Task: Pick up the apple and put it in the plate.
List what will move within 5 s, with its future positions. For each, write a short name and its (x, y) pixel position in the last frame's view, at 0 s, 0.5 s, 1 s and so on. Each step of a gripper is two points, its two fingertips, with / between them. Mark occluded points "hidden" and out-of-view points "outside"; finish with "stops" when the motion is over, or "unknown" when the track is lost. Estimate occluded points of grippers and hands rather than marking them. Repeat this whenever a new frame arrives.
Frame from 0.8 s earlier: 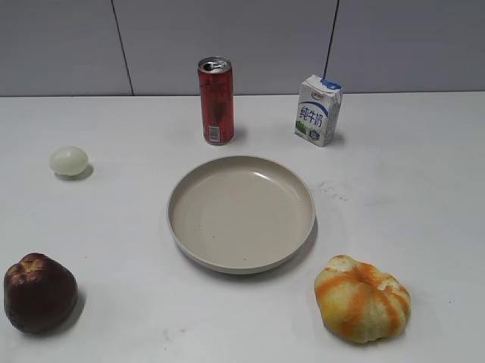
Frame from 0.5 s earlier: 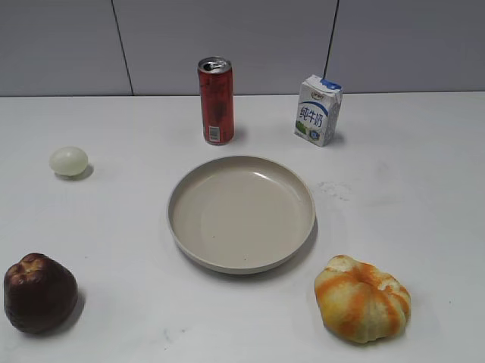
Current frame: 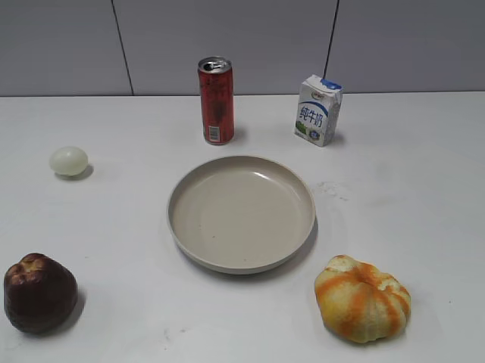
dark red apple: (40, 293) (40, 293) (40, 293) (40, 293) (55, 285) (118, 251) (181, 217) (231, 191) (231, 199) (230, 205) (230, 205)
robot's left gripper: outside outside outside (7, 277)/(35, 308) (18, 281)/(43, 310) (45, 189)/(72, 214) (182, 121)/(206, 146) (225, 186)/(245, 214) (224, 170)/(249, 203) (100, 69)/(139, 89) outside

